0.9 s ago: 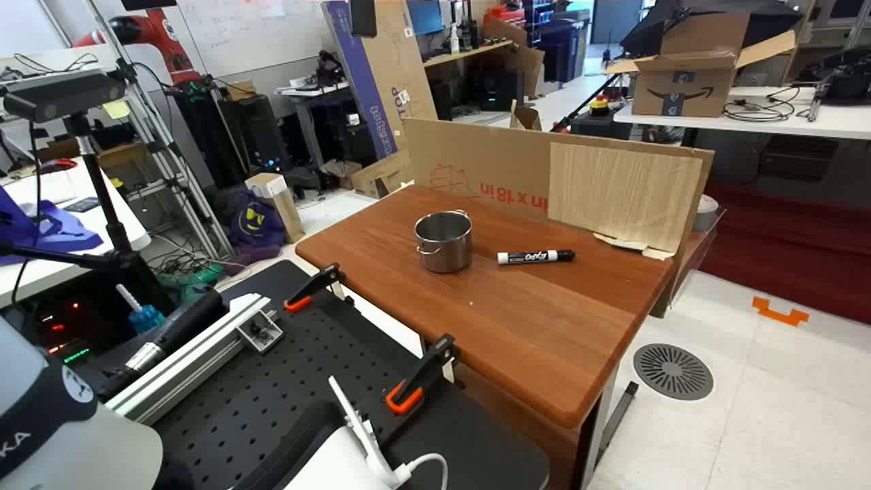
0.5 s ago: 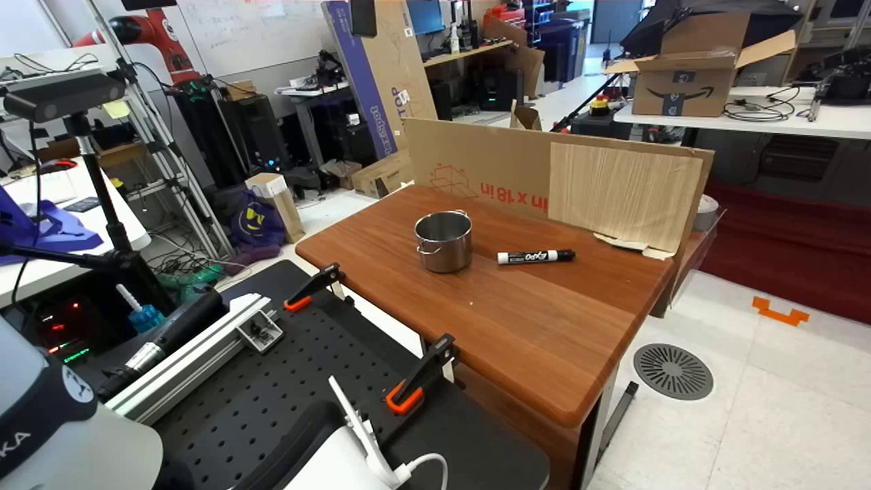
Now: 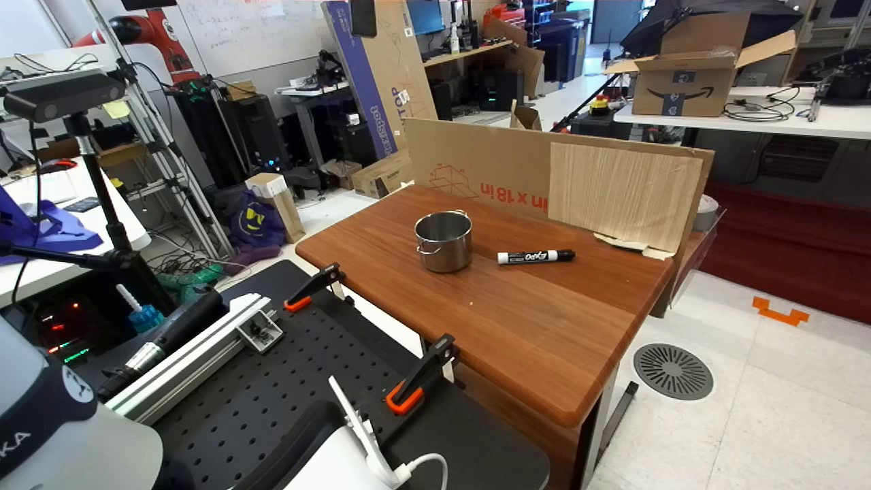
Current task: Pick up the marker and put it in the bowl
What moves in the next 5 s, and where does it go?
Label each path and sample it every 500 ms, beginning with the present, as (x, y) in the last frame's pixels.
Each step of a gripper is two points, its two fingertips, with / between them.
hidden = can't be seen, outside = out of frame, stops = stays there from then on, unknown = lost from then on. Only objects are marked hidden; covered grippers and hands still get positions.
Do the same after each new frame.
gripper: outside/(368, 35) (465, 38)/(412, 56) (506, 85)/(467, 73) (543, 118)/(516, 96) (558, 167)/(538, 143) (562, 203)/(548, 178) (556, 237)/(545, 211) (564, 257)/(553, 232) (570, 265)/(561, 243) (568, 256)/(565, 248) (578, 255)/(576, 250)

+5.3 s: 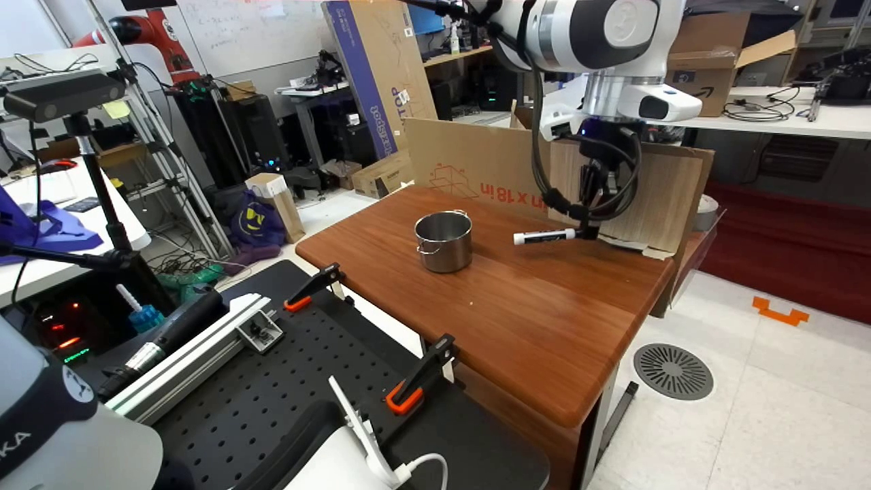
black and white Expo marker: (553, 235) (545, 215) (525, 209) (506, 205) (490, 207) (473, 210) (462, 216) (456, 225) stops
gripper: (590, 239)/(587, 234) (585, 213)/(582, 208) (564, 205)/(561, 200) (542, 194)/(540, 189) (522, 194)/(520, 190) (505, 196)/(503, 193) (493, 201)/(491, 198) (486, 213)/(484, 210) (491, 210)/(483, 202) (492, 202)/(479, 191) (488, 200)/(474, 191)

